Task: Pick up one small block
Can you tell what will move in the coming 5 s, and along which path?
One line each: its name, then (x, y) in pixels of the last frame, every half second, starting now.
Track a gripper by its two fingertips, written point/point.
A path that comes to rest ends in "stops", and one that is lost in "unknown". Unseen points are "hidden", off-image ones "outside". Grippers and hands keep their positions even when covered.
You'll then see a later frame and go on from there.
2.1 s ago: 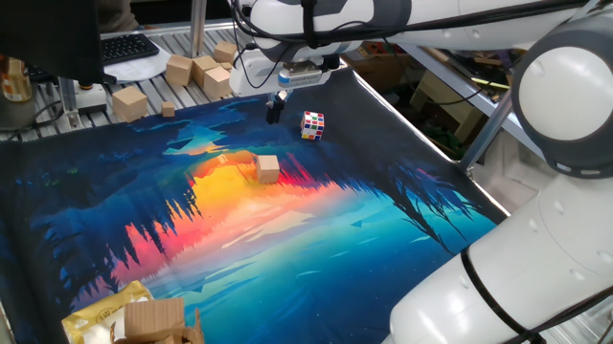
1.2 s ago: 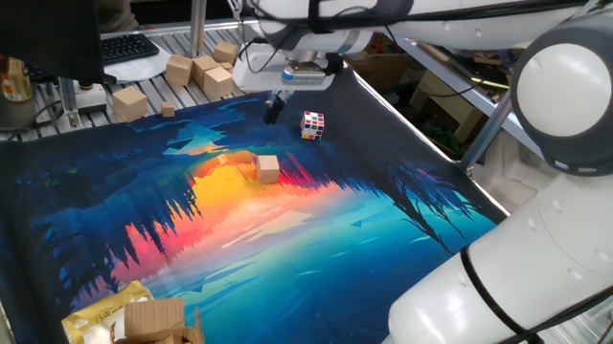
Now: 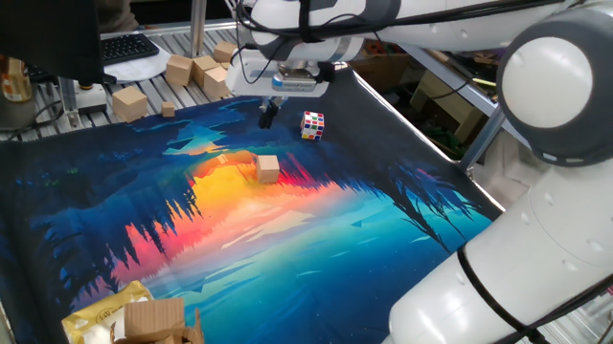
gripper: (264, 127)/(264, 127) (262, 128)/(262, 128) (259, 126)/(259, 126) (257, 119)/(257, 119) (257, 117)/(257, 117) (257, 117)/(257, 117) (257, 117)/(257, 117) (256, 121)/(256, 121) (251, 132)/(251, 132) (250, 136)/(250, 136) (244, 143)/(244, 143)

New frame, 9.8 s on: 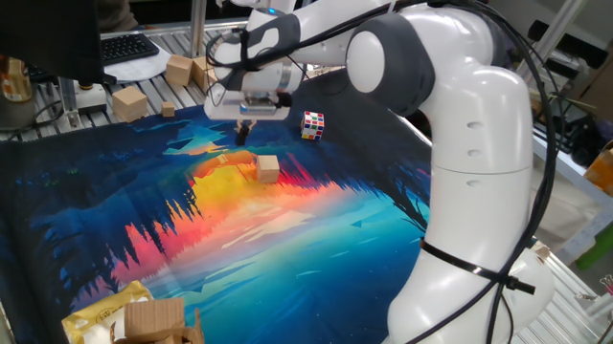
gripper: (239, 146)/(239, 146) (246, 152)/(246, 152) (248, 153)/(248, 153) (261, 153)/(261, 153) (262, 153)/(262, 153) (262, 152)/(262, 152) (262, 152)/(262, 152) (262, 152)/(262, 152) (262, 152)/(262, 152) (275, 151)/(246, 156) (274, 154)/(245, 159)

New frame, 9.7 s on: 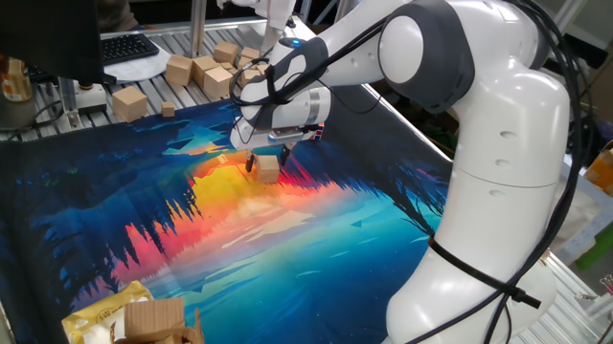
small wooden block: (267, 169) (267, 169) (266, 170) (265, 170) (265, 163) (264, 152) (257, 144) (251, 141) (248, 141) stops
gripper: (279, 165)/(250, 171) (279, 166)/(250, 171) (279, 166)/(250, 171) (273, 166)/(256, 169) (273, 162)/(258, 164) (272, 151)/(255, 151) (269, 144)/(251, 144) (258, 137)/(240, 136) stops

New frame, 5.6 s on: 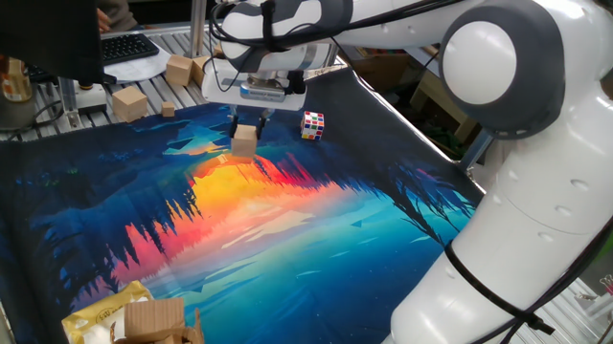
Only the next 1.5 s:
small wooden block: (244, 140) (248, 165) (252, 189) (255, 204)

